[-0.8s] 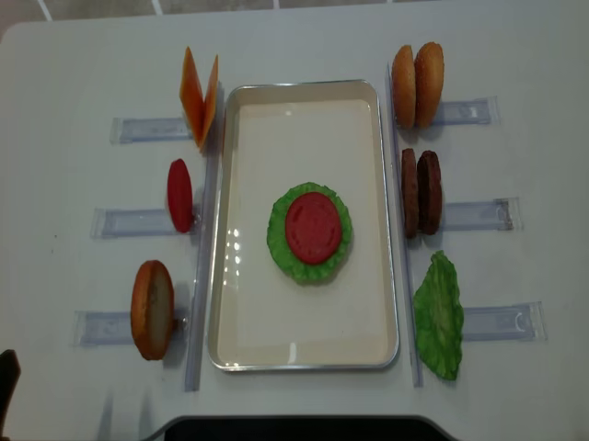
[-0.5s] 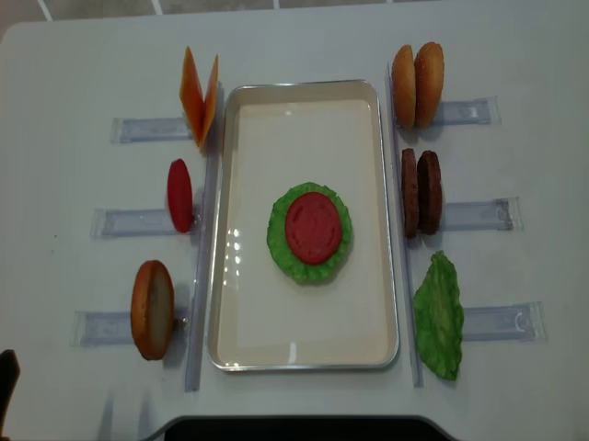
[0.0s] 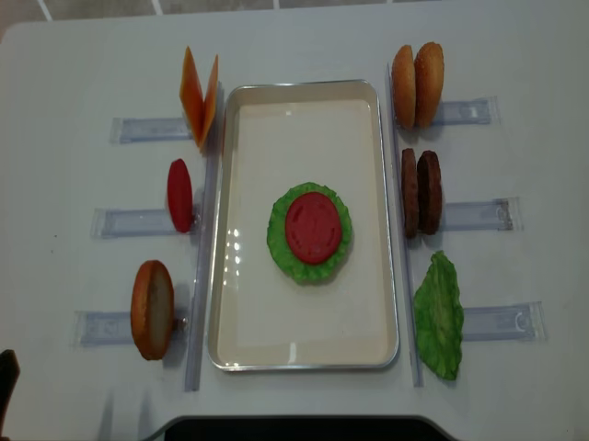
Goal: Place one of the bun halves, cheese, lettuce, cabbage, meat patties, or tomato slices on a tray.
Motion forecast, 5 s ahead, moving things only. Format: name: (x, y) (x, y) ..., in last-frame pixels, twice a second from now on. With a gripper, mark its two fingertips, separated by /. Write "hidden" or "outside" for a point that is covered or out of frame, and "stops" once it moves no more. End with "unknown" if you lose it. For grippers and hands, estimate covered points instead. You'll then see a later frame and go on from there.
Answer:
right black gripper: outside outside outside (491, 121)/(536, 117) (450, 144)/(494, 139) (407, 167)/(451, 162) (384, 181)/(425, 176) (388, 180)/(423, 176) (389, 183)/(420, 180) (390, 187)/(417, 185) (390, 191)/(414, 189)

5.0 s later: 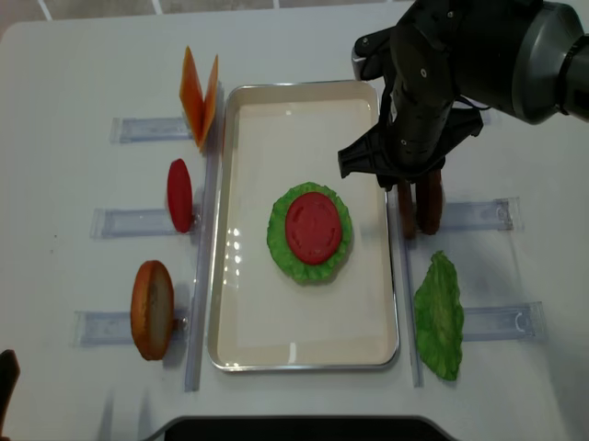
brown meat patty: (406, 195) (406, 183) (333, 185) (264, 194) (282, 218) (291, 220) (301, 222) (305, 222) stops
right black gripper: (390, 191)/(414, 189) (393, 180)/(409, 179) (323, 177)/(336, 181) (257, 182)/(269, 191) (276, 207)/(285, 214) (285, 206)/(295, 213) (295, 206)/(306, 212) (393, 128)/(416, 131) (533, 13)/(573, 13) outside outside

